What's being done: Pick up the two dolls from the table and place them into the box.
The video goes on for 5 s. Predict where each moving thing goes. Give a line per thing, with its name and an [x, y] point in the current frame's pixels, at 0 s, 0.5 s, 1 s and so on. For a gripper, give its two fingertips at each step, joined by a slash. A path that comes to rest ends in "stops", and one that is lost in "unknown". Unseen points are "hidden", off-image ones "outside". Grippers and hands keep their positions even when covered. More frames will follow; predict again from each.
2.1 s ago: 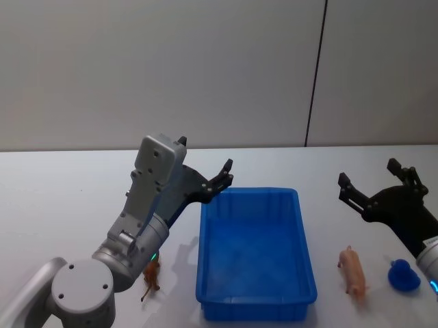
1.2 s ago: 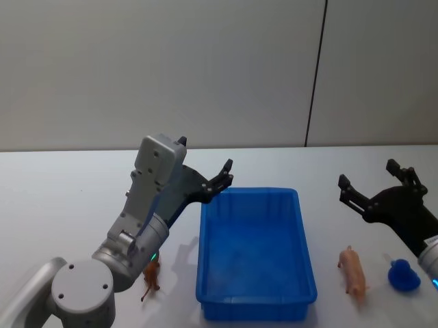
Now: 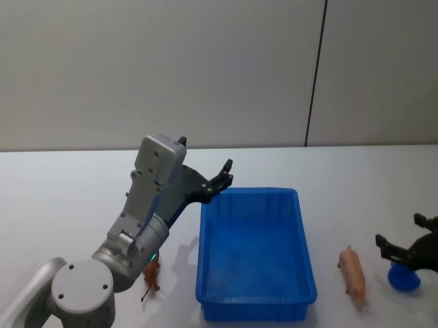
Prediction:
blue toy: [404, 276] [402, 276] [401, 277] [401, 274] [400, 256] [379, 221] [331, 200] [282, 228] [256, 258] [252, 248] [253, 246]
robot's right gripper: [378, 241]/[414, 221] [383, 271]/[417, 250] [380, 285]/[411, 266] [385, 282]/[403, 271] [387, 262]/[402, 253] [368, 220]/[380, 212] [317, 200]/[325, 192] [264, 219]/[277, 204] [248, 231]/[272, 201] [267, 225]/[296, 195] [306, 233]/[336, 206]

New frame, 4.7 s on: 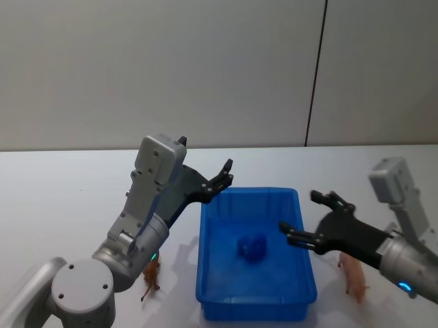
blue toy: [253, 247] [254, 245] [255, 244] [255, 244] [255, 244] [255, 244] [255, 244] [255, 244] [255, 244] [247, 233] [241, 223]
pink toy pig: [353, 275] [353, 275] [353, 275] [353, 275] [353, 275] [350, 273] [349, 262] [342, 230] [311, 199] [271, 234] [249, 279]
robot's right gripper: [283, 227]/[313, 198] [317, 238]/[348, 212] [329, 256]/[360, 231] [336, 276]/[366, 252] [336, 287]/[366, 265] [335, 289]/[357, 273] [343, 279]/[354, 270] [340, 245]/[352, 236] [308, 210]/[320, 198] [264, 210]/[280, 191] [259, 216]/[287, 184]

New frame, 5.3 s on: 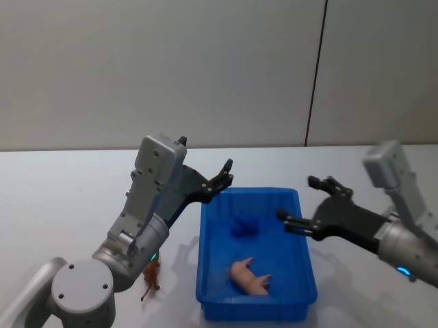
brown toy lion: [150, 260] [150, 260] [150, 260] [150, 260] [150, 260] [150, 260] [151, 257] [155, 249] [177, 218] [198, 187] [236, 197]
robot's left gripper: [184, 138]/[227, 160] [184, 138]/[227, 160] [165, 152]/[210, 172] [132, 195]/[178, 209] [126, 230]/[170, 241] [130, 247]/[171, 257] [134, 256]/[165, 264] [141, 261]/[154, 264] [151, 227]/[163, 232] [187, 191]/[200, 198] [223, 191]/[239, 201]
robot's right gripper: [281, 214]/[311, 184] [316, 219]/[347, 189] [327, 220]/[358, 191] [330, 221]/[361, 192] stops

